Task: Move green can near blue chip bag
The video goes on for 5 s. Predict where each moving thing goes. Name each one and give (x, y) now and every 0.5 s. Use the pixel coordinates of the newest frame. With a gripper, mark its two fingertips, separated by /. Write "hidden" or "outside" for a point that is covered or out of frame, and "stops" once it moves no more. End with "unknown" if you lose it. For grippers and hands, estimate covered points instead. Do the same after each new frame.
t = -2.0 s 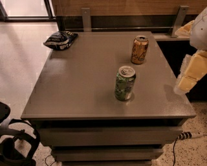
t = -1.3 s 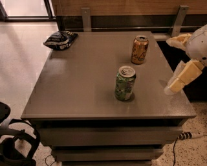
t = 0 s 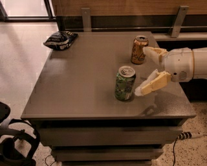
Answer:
green can: (125, 83) (125, 83) (125, 83) (125, 83) (125, 83) (125, 83) (125, 83) (124, 85) (122, 76) (120, 62) (115, 49)
robot gripper: (137, 93)/(144, 50) (132, 94)/(140, 52) (127, 96)/(137, 55) (124, 98)/(135, 58) (121, 99)/(133, 62) (118, 94)/(128, 67) (117, 87)/(125, 71) (116, 87)/(124, 71) (114, 78)/(122, 63) (112, 64)/(121, 51) (106, 49)/(115, 38)

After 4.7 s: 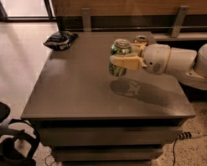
green can: (120, 58) (112, 44) (106, 33) (98, 24) (91, 21) (86, 20) (78, 21) (72, 26) (71, 31) (74, 33) (77, 34)
robot gripper: (112, 59)/(120, 47) (103, 44)/(113, 34) (97, 32)/(107, 23) (88, 22)/(98, 15) (81, 19)/(91, 13) (76, 19)/(86, 13) (69, 20)/(78, 14) (63, 25)/(73, 19) (63, 30)/(72, 25) (66, 31)/(74, 26) (69, 33)/(77, 28)

